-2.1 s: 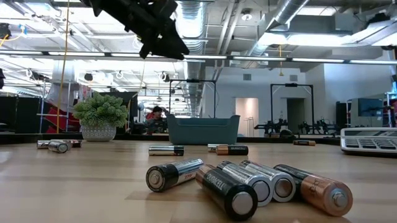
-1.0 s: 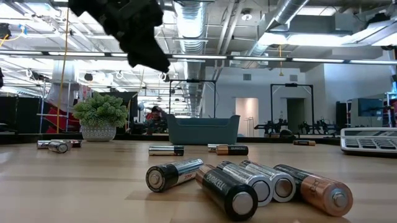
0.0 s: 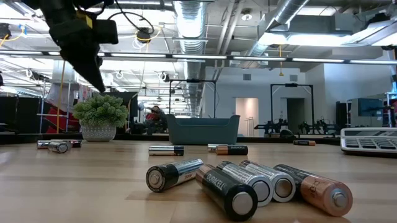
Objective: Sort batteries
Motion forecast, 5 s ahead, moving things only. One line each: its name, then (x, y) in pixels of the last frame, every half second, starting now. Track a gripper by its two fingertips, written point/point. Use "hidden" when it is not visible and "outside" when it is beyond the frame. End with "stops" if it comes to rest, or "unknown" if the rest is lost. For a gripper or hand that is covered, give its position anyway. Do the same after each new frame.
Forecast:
reddish copper and black battery: (71, 144) (71, 144) (71, 144) (71, 144) (71, 144) (71, 144) (71, 144) (71, 144) (71, 144) (114, 84) (173, 81)
robot's left gripper: (103, 91)/(101, 89) (102, 104)/(102, 102) (129, 96)/(130, 95) (115, 94)/(115, 93) (91, 100)/(91, 99) (72, 116)/(72, 116) (70, 134)/(69, 136) (67, 149)/(64, 151) (75, 142)/(75, 142) (121, 83)/(122, 83) (186, 75)/(187, 75)
robot's right gripper: outside outside outside outside (297, 41)/(298, 41) (310, 67)/(310, 68) (306, 66)/(306, 66) (306, 66)/(306, 67) (308, 68)/(308, 68) (329, 79)/(329, 79) (355, 77)/(355, 77)

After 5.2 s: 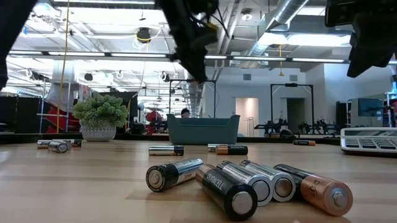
reddish copper and black battery: (197, 80) (211, 104) hidden hidden hidden hidden hidden hidden hidden hidden hidden
robot's left gripper: (203, 83)/(204, 83) (210, 119)/(211, 119) (203, 129)/(205, 129) (203, 110)/(204, 110) (189, 71)/(190, 68) (163, 58)/(164, 56) (141, 52)/(142, 50) (135, 61)/(137, 58) stops
robot's right gripper: (354, 72)/(354, 73) (339, 76)/(339, 76) (305, 87)/(305, 87) (291, 87)/(292, 87) (264, 79)/(269, 83) (277, 78)/(288, 82) (297, 111)/(303, 110) (306, 127)/(312, 126) (310, 140)/(315, 139) (307, 140)/(312, 140) (308, 140)/(311, 141)

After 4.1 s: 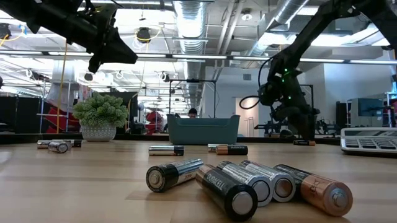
robot's right gripper: (309, 140)/(314, 139) (307, 140)/(312, 140) (310, 140)/(312, 140) (307, 135)/(309, 135) (298, 107)/(302, 108) (291, 93)/(298, 96) (285, 119)/(301, 122) (292, 127)/(307, 128) (261, 117)/(275, 124) (284, 136)/(296, 139) (297, 126)/(309, 128)

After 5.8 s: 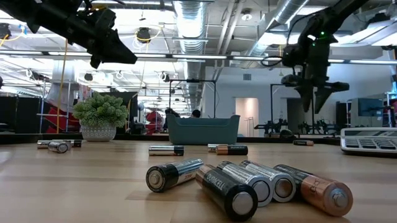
black and copper battery: (303, 143) (303, 143) (303, 143) (303, 143) (303, 143) (304, 143) (303, 144) (297, 145) (292, 146) (288, 147) (283, 147)
robot's right gripper: (305, 112)/(315, 113) (274, 100)/(282, 103) (289, 120)/(295, 121) (305, 133)/(309, 133) (306, 142)/(309, 141) (306, 141)/(306, 141) (306, 130)/(306, 130) (294, 130)/(296, 129) (297, 140)/(301, 138) (304, 144)/(307, 143) (306, 143)/(306, 143)

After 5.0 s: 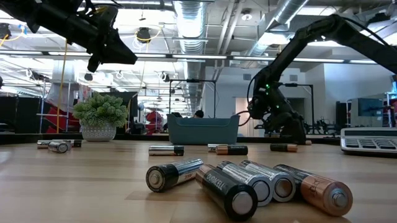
black and copper battery: (301, 142) (300, 129) (288, 108) (250, 90) (203, 94) hidden hidden hidden hidden hidden hidden
robot's left gripper: (135, 61)/(137, 58) (135, 61)/(137, 58) (135, 61)/(137, 58) (135, 61)/(137, 58) (135, 61)/(137, 58) (135, 61)/(137, 59) (135, 62)/(136, 59) (133, 65)/(135, 63) (136, 53)/(138, 52) (157, 55)/(158, 54) (150, 60)/(151, 58)
robot's right gripper: (306, 143)/(306, 143) (306, 132)/(306, 132) (298, 107)/(298, 107) (244, 72)/(245, 73) (199, 105)/(200, 106) (208, 135)/(209, 135) (201, 126)/(206, 128) (212, 93)/(216, 95) (239, 56)/(243, 60) (303, 50)/(308, 57) (322, 63)/(328, 70)

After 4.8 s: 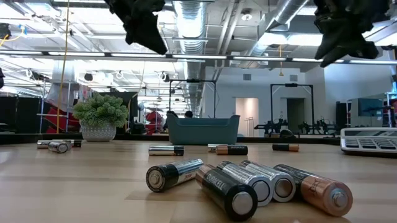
silver and black battery: (71, 143) (71, 143) (71, 143) (71, 143) (71, 143) (72, 143) (73, 143) (97, 120) (178, 79) hidden hidden
robot's left gripper: (164, 53)/(165, 52) (120, 65)/(122, 64) (98, 57)/(101, 55) (90, 81)/(91, 81) (75, 119)/(75, 120) (66, 136)/(64, 138) (65, 147)/(64, 148) (100, 117)/(100, 117) (180, 50)/(180, 49) (307, 63)/(308, 62) outside
robot's right gripper: (317, 60)/(323, 66) (328, 73)/(333, 79) (329, 51)/(332, 58) (324, 52)/(328, 60) (293, 42)/(299, 52) (285, 33)/(291, 44) (284, 31)/(290, 42) (290, 32)/(296, 43) (299, 30)/(304, 40) (293, 32)/(299, 42) (297, 30)/(302, 40)

